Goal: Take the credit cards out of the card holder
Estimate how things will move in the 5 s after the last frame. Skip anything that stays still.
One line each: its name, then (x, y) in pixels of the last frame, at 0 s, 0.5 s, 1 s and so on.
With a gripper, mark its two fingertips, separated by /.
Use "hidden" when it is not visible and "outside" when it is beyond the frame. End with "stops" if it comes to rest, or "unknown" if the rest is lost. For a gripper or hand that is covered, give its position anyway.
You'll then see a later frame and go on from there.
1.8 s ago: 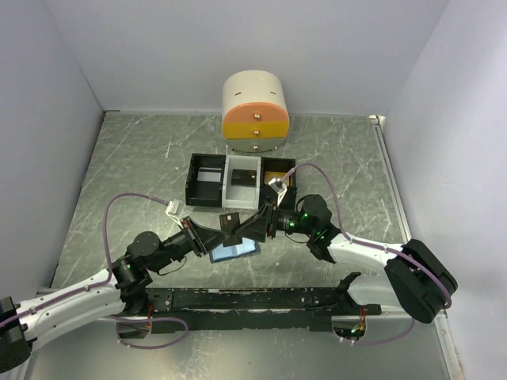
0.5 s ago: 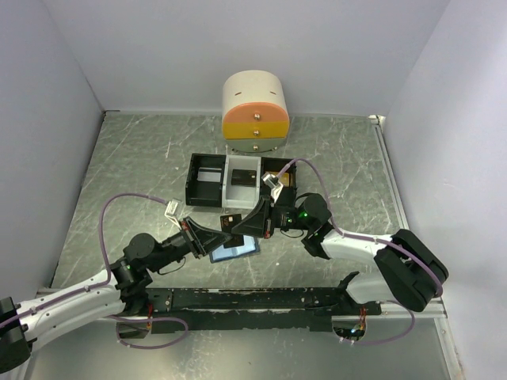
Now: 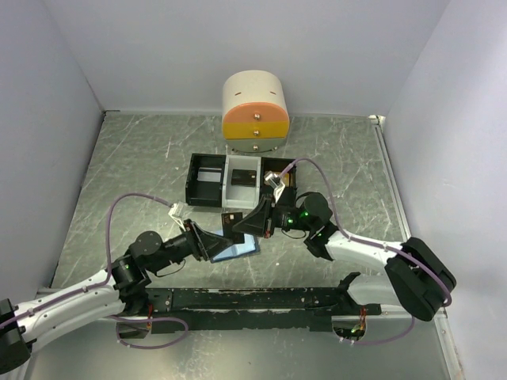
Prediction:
robot's left gripper: (227, 238)/(232, 241) (205, 235)/(222, 234) (192, 241)/(212, 237) (184, 247)/(204, 242) (183, 249)/(204, 244) (182, 247)/(203, 242) (183, 247)/(205, 243) stops
robot's right gripper: (233, 227)/(233, 227) (235, 218)/(235, 217) (235, 201)/(236, 201) (229, 183)/(230, 182) (243, 182)/(244, 181) (245, 176)/(245, 174) (244, 170)/(244, 169) (242, 171)/(243, 170) (244, 172)/(245, 168) (245, 178)/(248, 170) (245, 180)/(248, 171)

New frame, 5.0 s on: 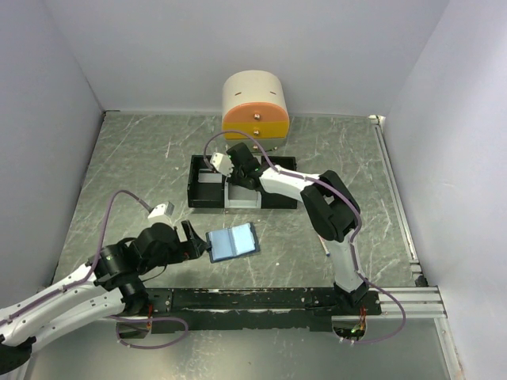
robot's left gripper: (184, 249)/(207, 245) (192, 248)/(214, 245) (197, 251)/(218, 247) (202, 252)/(221, 248) (207, 252)/(222, 249) (213, 255)/(219, 254) (214, 255)/(218, 254) (215, 255)/(218, 255) (214, 252)/(219, 251) (211, 247)/(224, 245) (215, 251)/(228, 249)
robot's right gripper: (245, 179)/(248, 171) (244, 177)/(247, 169) (241, 191)/(248, 187) (248, 231)/(254, 231) (246, 236)/(252, 235) (246, 236)/(251, 237) (250, 236)/(256, 236) (240, 239)/(241, 238) (244, 236)/(245, 236) (250, 247)/(251, 247) (248, 247)/(249, 247)

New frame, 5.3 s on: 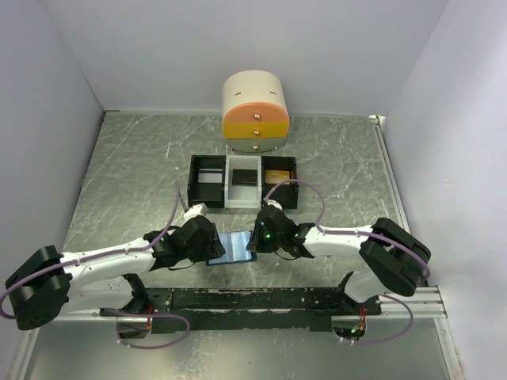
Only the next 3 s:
robot's left gripper: (210, 254)/(225, 251) (211, 254)/(226, 252) (223, 254)/(226, 253) (208, 251)/(225, 248) (194, 220)/(220, 220) (146, 189)/(173, 182) (124, 190)/(154, 180)
robot's right gripper: (247, 248)/(249, 248) (247, 248)/(248, 248) (239, 249)/(240, 249) (244, 228)/(254, 227) (274, 187)/(303, 185) (318, 150)/(350, 156) (318, 139)/(351, 142)

